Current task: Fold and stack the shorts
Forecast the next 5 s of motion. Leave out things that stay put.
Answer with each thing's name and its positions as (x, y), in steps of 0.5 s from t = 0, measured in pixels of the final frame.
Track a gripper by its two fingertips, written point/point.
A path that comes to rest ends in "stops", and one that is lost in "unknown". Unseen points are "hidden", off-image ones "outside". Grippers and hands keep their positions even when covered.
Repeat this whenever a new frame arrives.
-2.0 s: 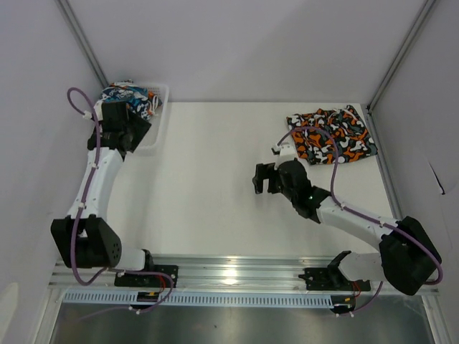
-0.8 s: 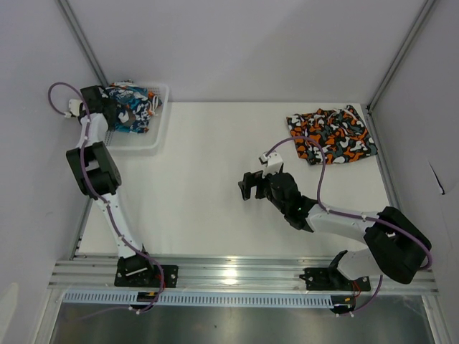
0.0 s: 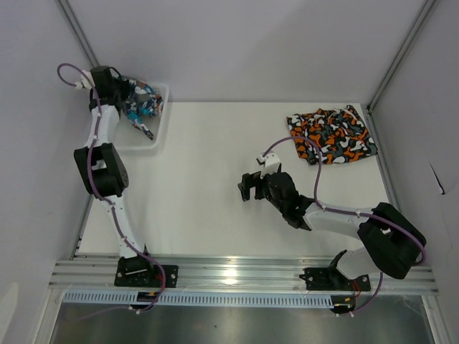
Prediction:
blue and orange patterned shorts: (139, 103) (150, 89) (200, 157) (213, 177) (213, 177) (213, 177) (206, 178) (199, 179) stops
robot's left gripper: (130, 83)/(130, 83) (136, 35)/(136, 35) (203, 157)/(224, 148) (177, 149)/(201, 140) (188, 200)/(211, 195) (206, 199)/(217, 197) (204, 176)/(204, 176) (162, 138)/(185, 133) (160, 174)/(188, 169) (193, 195)/(218, 196) (208, 194)/(232, 196)
robot's right gripper: (239, 184)/(260, 177) (239, 184)/(261, 176) (259, 170)/(283, 169) (240, 181)/(260, 175) (241, 180)/(259, 174) (245, 176)/(258, 174) (251, 177)/(251, 177) stops

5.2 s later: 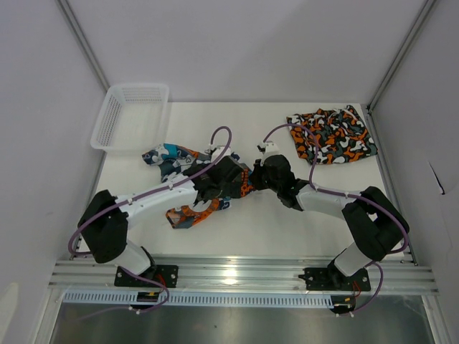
blue and orange patterned shorts: (199, 181) (199, 181) (201, 171) (196, 173) (180, 193) (176, 202) (174, 204) (182, 210) (186, 219) stops
robot's left gripper: (209, 189)/(234, 190) (215, 182)/(224, 181) (195, 152)/(195, 152) (173, 127)/(173, 127) (156, 149)/(156, 149) (137, 171)/(137, 171) (135, 178)/(135, 178) (145, 171)/(145, 171) (140, 174)/(140, 174) stops
robot's right gripper: (250, 177)/(250, 177) (249, 177)/(249, 177) (255, 176)/(255, 176) (250, 177)/(250, 177) (226, 226)/(236, 211) (219, 229)/(230, 222) (214, 225)/(214, 225) (226, 210)/(226, 210) (229, 262)/(235, 251) (222, 238)/(229, 232) (210, 232)/(219, 226)

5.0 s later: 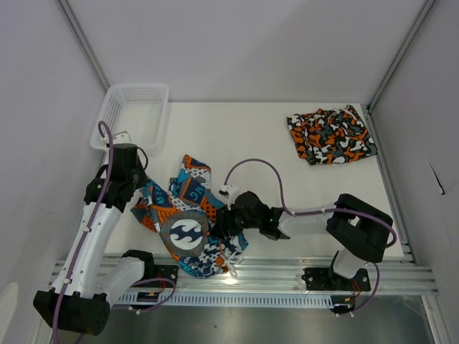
blue and orange patterned shorts: (188, 220) (187, 220) (187, 220) (187, 219) (198, 180) (212, 174) (227, 188) (243, 200) (246, 172) (245, 163) (262, 208)
robot's left gripper: (140, 176)/(140, 176) (141, 176)/(141, 176) (141, 176)/(141, 176) (142, 176)/(142, 176) (138, 152)/(138, 152) (130, 143)/(130, 143) (138, 150)/(138, 150) (188, 157)/(188, 157) (192, 139)/(192, 139) (134, 152)/(134, 152) (185, 122)/(185, 122)
robot's right gripper: (211, 233)/(220, 227) (213, 229)/(222, 222) (211, 227)/(219, 221) (218, 222)/(218, 222) (257, 163)/(257, 163) (286, 160)/(286, 160) (329, 155)/(329, 155) (301, 135)/(301, 135) (304, 118)/(304, 118) (368, 185)/(368, 185) (328, 104)/(328, 104)

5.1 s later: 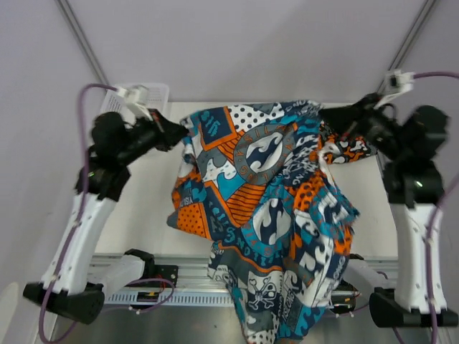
blue and orange patterned shorts: (264, 212) (254, 230) (250, 209) (254, 199) (254, 199) (252, 199) (249, 200) (249, 198) stops
robot's left gripper: (189, 128)/(189, 128) (206, 168)/(206, 168) (183, 138)/(204, 136) (171, 140)/(195, 138) (188, 156)/(210, 154) (195, 164)/(215, 160) (184, 167)/(202, 160) (184, 165)/(202, 159) (182, 164)/(200, 157) (181, 163)/(199, 156) (179, 155)/(200, 147)
robot's right gripper: (322, 110)/(322, 110) (304, 156)/(304, 156) (296, 131)/(296, 131) (291, 120)/(303, 127) (283, 135)/(294, 139) (265, 146)/(277, 148) (244, 145)/(258, 146) (255, 142)/(271, 144) (267, 134)/(283, 138) (281, 133)/(297, 139) (281, 138)/(297, 143)

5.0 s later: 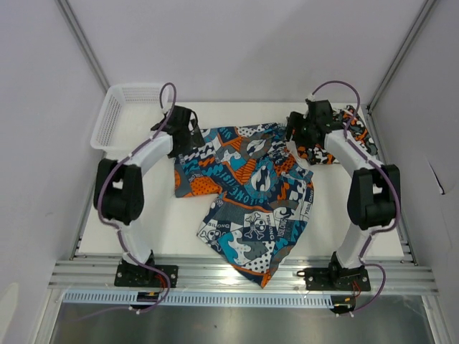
blue and orange patterned shorts: (250, 196) (250, 196) (255, 194) (248, 200) (244, 204) (244, 204) (244, 204) (246, 203) (252, 197) stops
robot's left gripper: (180, 154)/(201, 146) (202, 160)/(224, 157) (183, 160)/(203, 152) (184, 157)/(204, 150) (180, 157)/(199, 150) (197, 159)/(222, 155) (213, 205)/(239, 210) (231, 244)/(254, 261) (249, 268)/(266, 289) (264, 285)/(275, 303) (267, 280)/(278, 298)
robot's right gripper: (283, 139)/(298, 144) (282, 173)/(287, 173) (295, 171)/(296, 172) (289, 184)/(292, 184) (278, 181)/(291, 182) (307, 180)/(317, 185) (303, 190)/(313, 195) (313, 193)/(313, 193) (316, 184)/(316, 184) stops

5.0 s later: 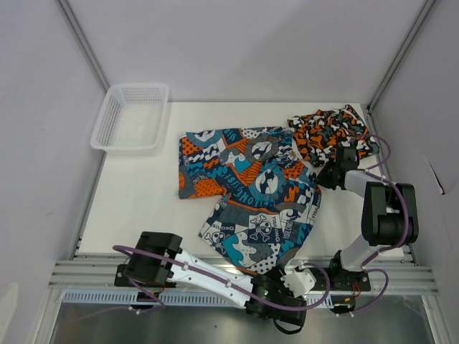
blue and orange patterned shorts: (253, 195) (253, 195) (257, 201) (261, 206) (255, 192) (240, 188) (237, 181) (235, 170) stops
robot's left gripper: (267, 281)/(279, 299) (267, 278)/(271, 285) (272, 289)/(272, 289) (286, 303)/(286, 303) (243, 239)/(243, 239) (193, 179)/(193, 179) (184, 156)/(184, 156) (182, 138)/(182, 138) (183, 141)/(183, 141) (184, 143)/(184, 143) (174, 151)/(196, 144)
robot's right gripper: (316, 181)/(316, 181) (316, 181)/(316, 181) (317, 183)/(317, 183) (325, 195)/(325, 195) (330, 167)/(330, 167) (313, 155)/(313, 155) (306, 142)/(306, 142) (303, 134)/(303, 134) (303, 132)/(303, 132) (298, 134)/(298, 134) (290, 117)/(301, 133)

